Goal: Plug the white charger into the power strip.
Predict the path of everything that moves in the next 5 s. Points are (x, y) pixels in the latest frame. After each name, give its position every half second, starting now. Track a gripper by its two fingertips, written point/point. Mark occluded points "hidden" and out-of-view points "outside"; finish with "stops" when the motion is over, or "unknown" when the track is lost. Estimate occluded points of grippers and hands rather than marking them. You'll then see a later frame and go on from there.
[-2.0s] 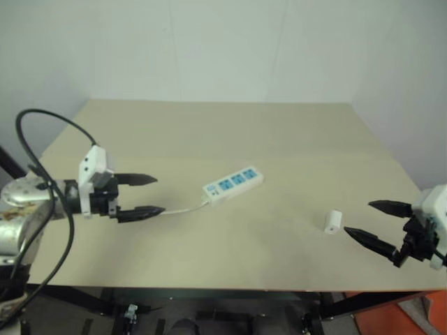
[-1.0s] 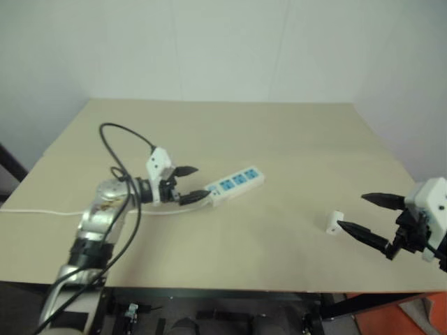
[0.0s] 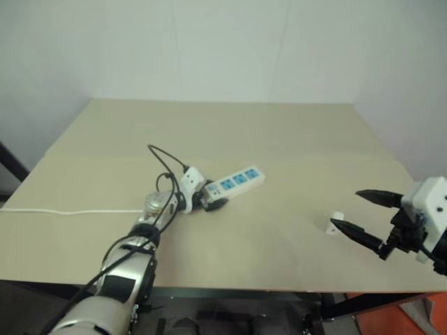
white power strip with blue sockets: (234, 185) (246, 195) (242, 234) (247, 231) stops
left gripper: (216, 182)/(228, 199) (225, 190)/(235, 208) (220, 218)/(221, 244) (226, 216)/(227, 241) (226, 216)/(227, 242) (226, 216)/(228, 241) (223, 216)/(226, 241) stops
right gripper: (355, 193)/(330, 219) (352, 196)/(327, 223) (340, 196)/(323, 228) (334, 209)/(353, 242) (325, 221)/(355, 239) (318, 226)/(353, 238) (325, 230)/(342, 232) (321, 228)/(344, 233) (312, 223)/(344, 234) (313, 222)/(345, 233) (322, 223)/(345, 230)

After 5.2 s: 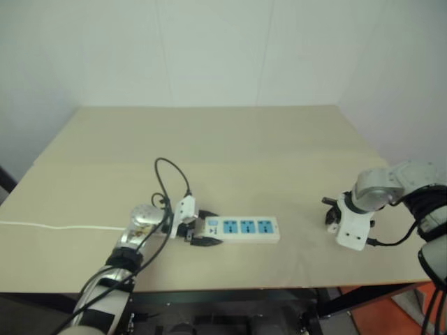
white charger: (335, 223) (292, 209) (241, 198) (235, 207) (232, 212) (233, 213) (235, 217) stops
right gripper: (326, 224)/(345, 229) (283, 204)/(289, 213) (234, 188)/(228, 201) (228, 198)/(224, 210) (225, 203)/(222, 215) (227, 204)/(223, 217) (229, 209)/(225, 221) (230, 212)/(226, 224) (230, 213)/(226, 225) (231, 213)/(227, 231) (243, 209)/(238, 237)

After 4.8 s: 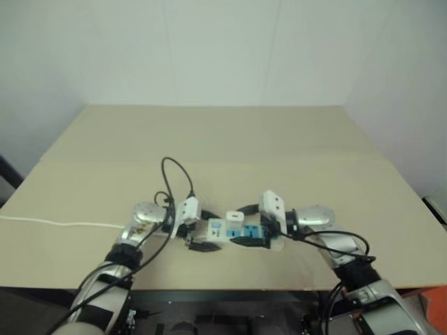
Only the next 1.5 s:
left gripper: (221, 218)/(221, 248) (212, 206)/(210, 235) (190, 200)/(188, 230) (172, 195)/(170, 226)
right gripper: (234, 211)/(229, 239) (256, 206)/(252, 232) (298, 205)/(291, 234) (332, 204)/(322, 235)

